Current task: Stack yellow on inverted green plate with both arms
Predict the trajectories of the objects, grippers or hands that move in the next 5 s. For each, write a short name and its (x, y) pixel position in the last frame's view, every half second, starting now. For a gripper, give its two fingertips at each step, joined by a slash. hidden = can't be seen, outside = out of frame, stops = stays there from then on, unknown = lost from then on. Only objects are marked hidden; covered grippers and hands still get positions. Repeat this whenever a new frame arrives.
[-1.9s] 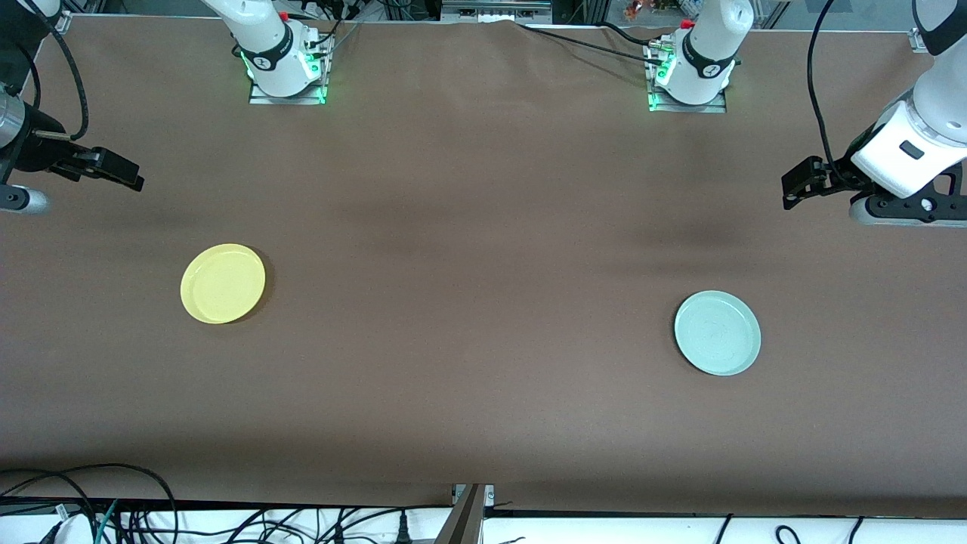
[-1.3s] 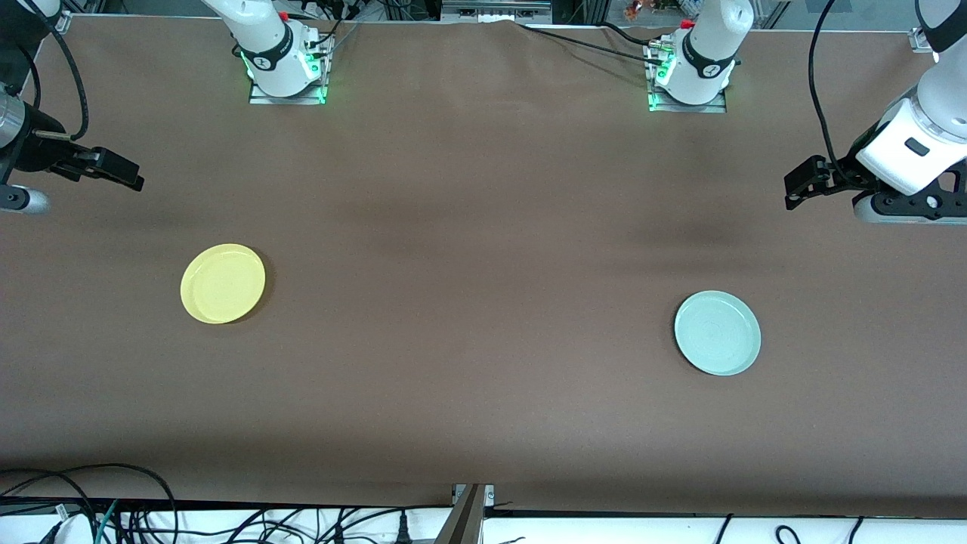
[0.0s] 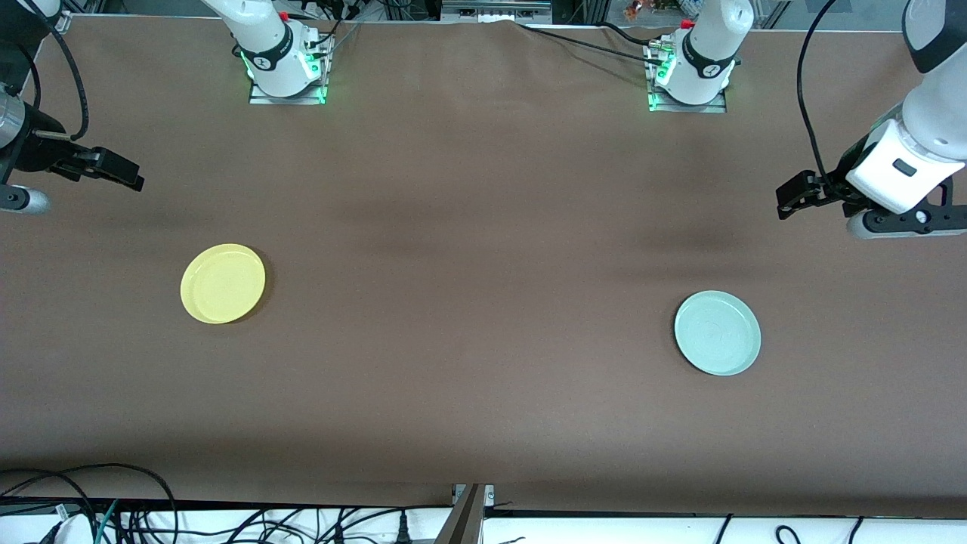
robot's left gripper: (780, 213)/(841, 211) (785, 217)/(844, 213) (784, 224)/(842, 219) (776, 235)/(832, 230) (778, 246)/(833, 240) (765, 281)/(814, 274) (738, 301)/(780, 294) (746, 317)/(787, 310) (737, 316)/(774, 312) (746, 318)/(754, 318) (748, 324)/(750, 324)

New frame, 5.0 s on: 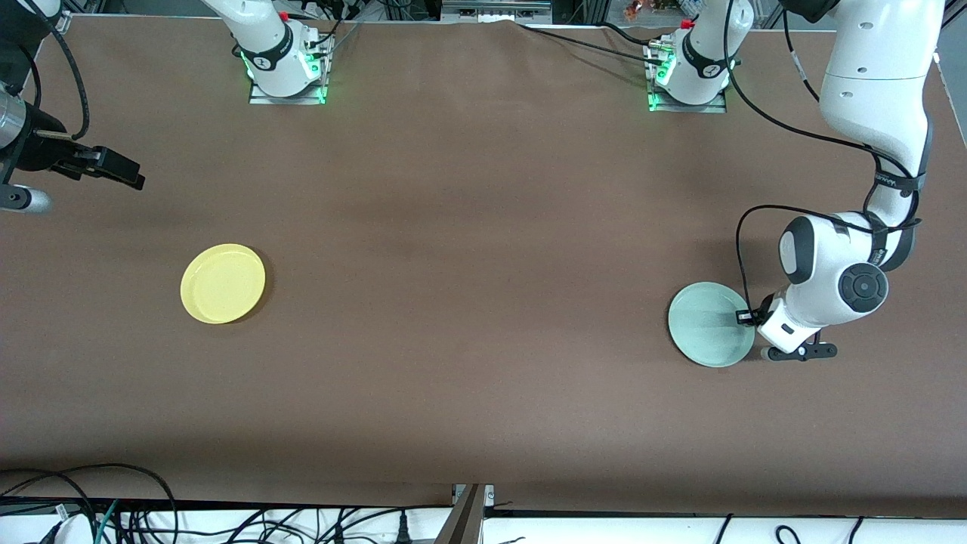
pale green plate: (712, 323) (691, 316) (671, 309) (614, 296) (571, 267) (540, 262) (519, 282) (506, 293) (496, 288) (465, 264) (434, 241)
robot's left gripper: (747, 323)/(750, 323) (751, 325)/(753, 325) (728, 307)/(730, 307) (652, 284)/(653, 284) (601, 247)/(602, 247) (561, 238)/(562, 238) (536, 268)/(536, 267) (517, 269)/(517, 269) (512, 270)/(515, 267) (483, 256)/(498, 240) (416, 229)/(442, 222)

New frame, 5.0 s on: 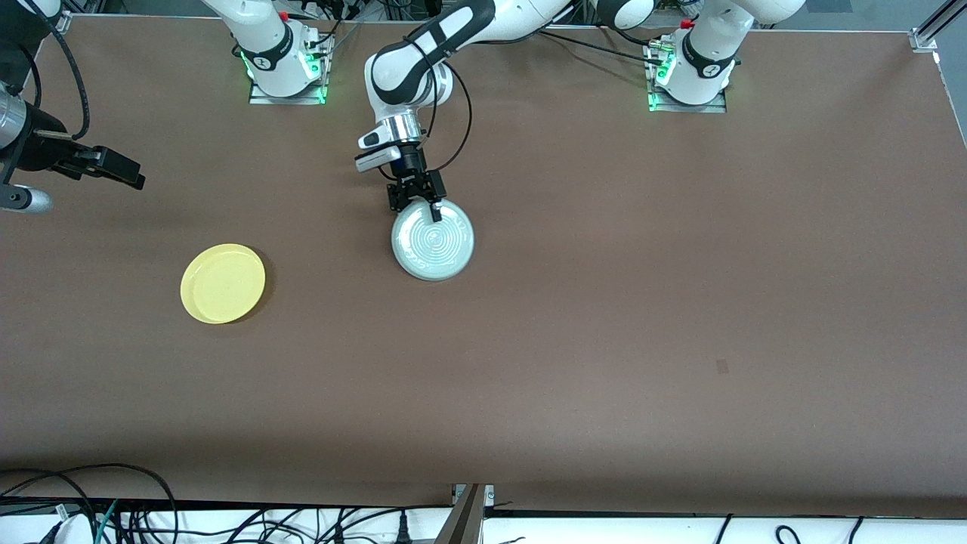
pale green plate: (432, 239) (424, 246) (438, 260) stops
yellow plate: (222, 283) (222, 283) (222, 283) (222, 283) (222, 283) (222, 283) (222, 283) (222, 283) (222, 283) (228, 277) (255, 261)
robot's left gripper: (411, 228)/(438, 222) (393, 236)/(425, 238) (394, 271)/(432, 277) (393, 280)/(434, 280) (399, 290)/(440, 277) (446, 286)/(492, 269) (532, 267)/(588, 257) (684, 250)/(749, 248) (826, 231)/(893, 227) (819, 196)/(882, 194) (827, 180)/(891, 177)
robot's right gripper: (82, 174)/(139, 183) (83, 174)/(139, 183) (83, 174)/(139, 183) (83, 174)/(139, 183) (82, 205)/(133, 214) (106, 260)/(150, 262) (139, 276)/(173, 279) (156, 280)/(184, 281) (174, 282)/(190, 283) (189, 280)/(190, 280) (209, 267)/(209, 266)

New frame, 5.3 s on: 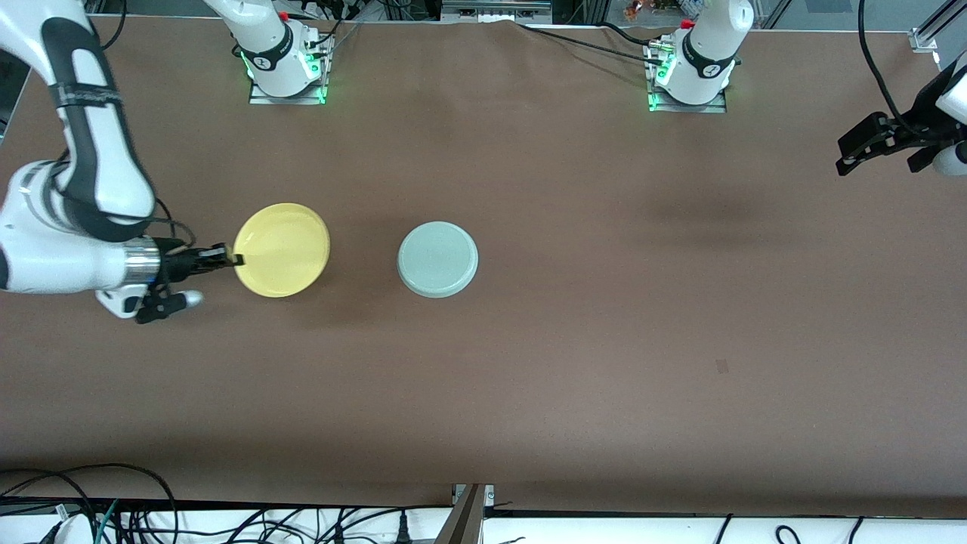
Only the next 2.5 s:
yellow plate: (281, 249) (364, 249) (425, 254) (438, 254) stops
robot's left gripper: (840, 170)/(907, 166) (837, 170)/(903, 167) (842, 176)/(910, 173) (838, 185)/(905, 182) stops
robot's right gripper: (239, 260)/(240, 260) (347, 266)/(347, 265) (388, 268)/(388, 267) (397, 267)/(407, 263) (318, 265)/(357, 254) (194, 195)/(247, 186)

